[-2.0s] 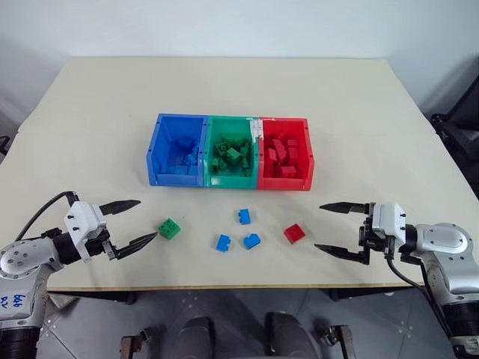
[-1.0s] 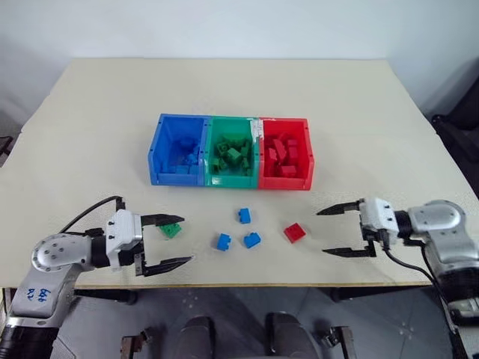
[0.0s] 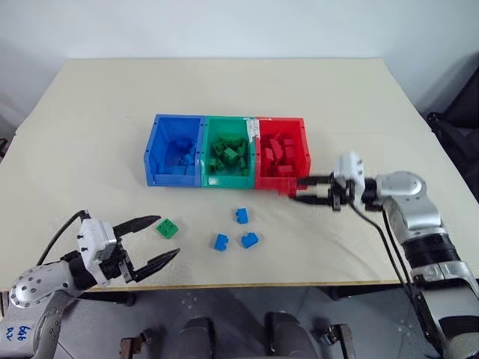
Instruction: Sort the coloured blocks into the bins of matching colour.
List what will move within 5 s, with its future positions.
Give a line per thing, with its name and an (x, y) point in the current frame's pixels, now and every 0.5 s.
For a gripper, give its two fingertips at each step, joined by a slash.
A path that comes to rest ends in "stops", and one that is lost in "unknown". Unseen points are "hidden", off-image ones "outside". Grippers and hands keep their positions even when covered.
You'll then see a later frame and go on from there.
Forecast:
red block: (290, 187) (296, 138) (293, 138) (290, 138) (295, 138) (291, 137) (288, 137) hidden (291, 137) (287, 137) (285, 136)
blue block: (249, 240) (253, 242) (251, 241) (249, 240) (252, 241) (238, 228) (200, 177) (181, 172) (167, 167) (164, 167) (162, 168)
left gripper: (161, 217)/(180, 249) (145, 213)/(168, 242) (156, 219)/(171, 252) (180, 210)/(192, 244) (151, 224)/(167, 255) (146, 225)/(166, 254) (139, 218)/(162, 244) (150, 213)/(172, 239) (174, 203)/(192, 232) (188, 194)/(201, 226) (158, 208)/(171, 241)
right gripper: (293, 181)/(290, 197) (293, 132)/(278, 161) (338, 197)/(332, 233) (311, 212)/(310, 249) (259, 223)/(260, 253) (238, 222)/(237, 235) (210, 169)/(207, 186) (225, 157)/(219, 185) (263, 163)/(252, 198) (331, 205)/(316, 239) (286, 204)/(279, 238)

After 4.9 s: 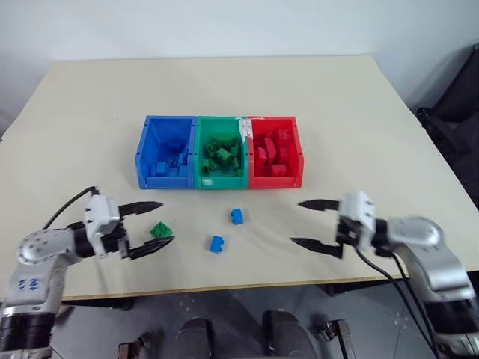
red block: (284, 136) (288, 137) (287, 136) (282, 136) (278, 135) (282, 136) (290, 137) (296, 138) (302, 139) stops
blue block: (161, 168) (165, 168) (163, 168) (158, 169) (153, 170) (158, 169) (166, 167) (173, 165) (179, 164) stops
blue block: (237, 216) (240, 217) (225, 209) (187, 191) (150, 172) (154, 172) (162, 169) (169, 168) (175, 166) stops
blue block: (216, 244) (220, 244) (219, 245) (216, 246) (213, 248) (215, 246) (220, 245) (224, 244) (228, 243) (218, 217) (184, 151)
green block: (161, 232) (164, 232) (163, 233) (159, 235) (155, 237) (158, 235) (165, 232) (170, 228) hidden (173, 227) (174, 226)
left gripper: (163, 204)/(175, 237) (139, 223)/(155, 258) (135, 223)/(154, 257) (130, 222)/(153, 253) (126, 222)/(151, 248) (115, 221)/(134, 251) (178, 212)/(185, 252) (213, 220)/(213, 259) (234, 231)/(231, 263) (220, 208)/(224, 228) (181, 146)/(194, 153)
right gripper: (298, 204)/(290, 239) (240, 204)/(237, 235) (223, 196)/(221, 216) (199, 163)/(192, 190) (176, 129)/(163, 163) (270, 185)/(266, 223) (310, 218)/(308, 257) (318, 227)/(313, 267) (320, 231)/(313, 271) (307, 217)/(298, 257) (303, 183)/(285, 219)

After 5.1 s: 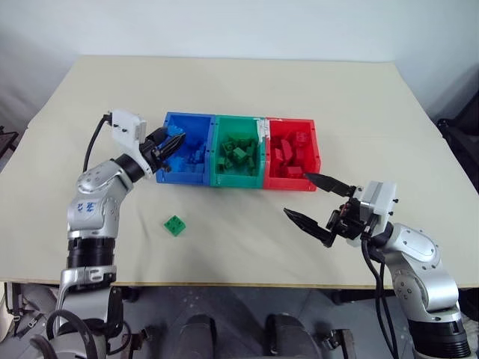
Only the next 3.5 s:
red block: (302, 139) (291, 137) stops
blue block: (179, 164) (169, 166) (169, 165) (171, 165) (171, 165) (172, 165) hidden hidden
blue block: (175, 166) (165, 167) (165, 168) (167, 168) (168, 168) (168, 168) hidden hidden
blue block: (174, 132) (181, 141) (185, 143) (188, 142) (189, 142) (189, 142) hidden hidden
green block: (174, 226) (166, 230) (167, 230) (170, 228) (175, 224) (180, 220) (222, 158) (231, 162)
left gripper: (169, 128)/(186, 133) (149, 147)/(172, 164) (124, 189)/(143, 215) (116, 218)/(132, 248) (143, 216)/(157, 237) (171, 214)/(183, 227) (217, 154)/(231, 166) (220, 145)/(231, 171)
right gripper: (303, 174)/(283, 209) (294, 185)/(279, 222) (281, 201)/(276, 241) (275, 212)/(276, 255) (287, 212)/(284, 254) (299, 212)/(293, 252) (342, 192)/(318, 219) (357, 188)/(326, 212)

